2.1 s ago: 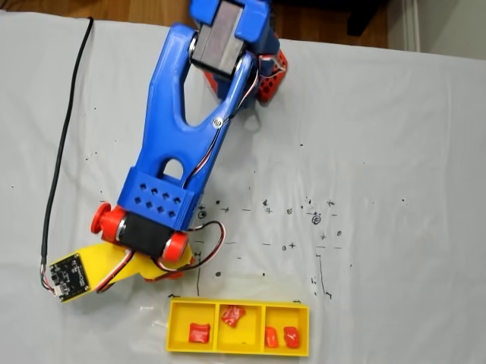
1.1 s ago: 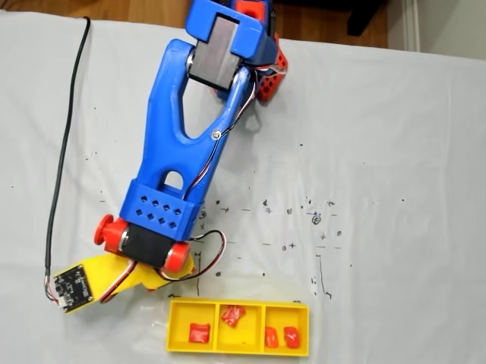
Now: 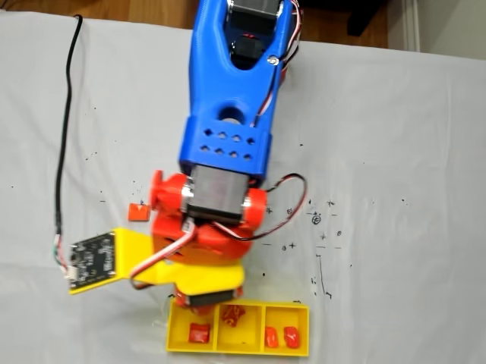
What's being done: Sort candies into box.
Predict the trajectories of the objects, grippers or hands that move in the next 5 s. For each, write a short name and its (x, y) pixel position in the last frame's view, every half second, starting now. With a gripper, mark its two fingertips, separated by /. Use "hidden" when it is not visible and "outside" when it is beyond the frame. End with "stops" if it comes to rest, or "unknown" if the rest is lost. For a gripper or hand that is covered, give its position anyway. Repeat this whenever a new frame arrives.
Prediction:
gripper: (225, 312)/(210, 314) (266, 343)/(252, 344) (268, 351)/(254, 353) (256, 340)/(194, 352) (203, 300)/(202, 300) (163, 252)/(163, 252) (151, 231)/(132, 236) (150, 227)/(85, 245) (146, 236)/(91, 251) (148, 243)/(133, 246) (151, 237)/(140, 239)

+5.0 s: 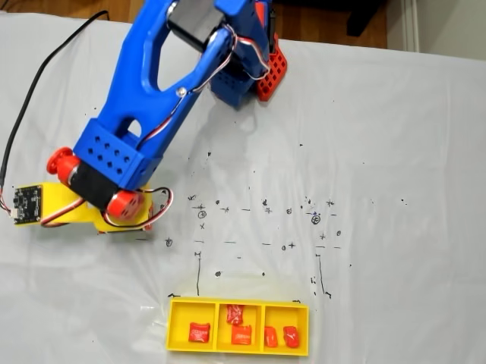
gripper: (151, 237)/(140, 239) (166, 262)/(154, 263) (194, 309)/(182, 309) (208, 341)/(196, 341) (210, 349)/(198, 349) (214, 342)/(200, 343) (215, 340)/(161, 342) (222, 306)/(222, 306) (255, 214)/(255, 214) (252, 182)/(252, 182) (248, 192)/(247, 191)

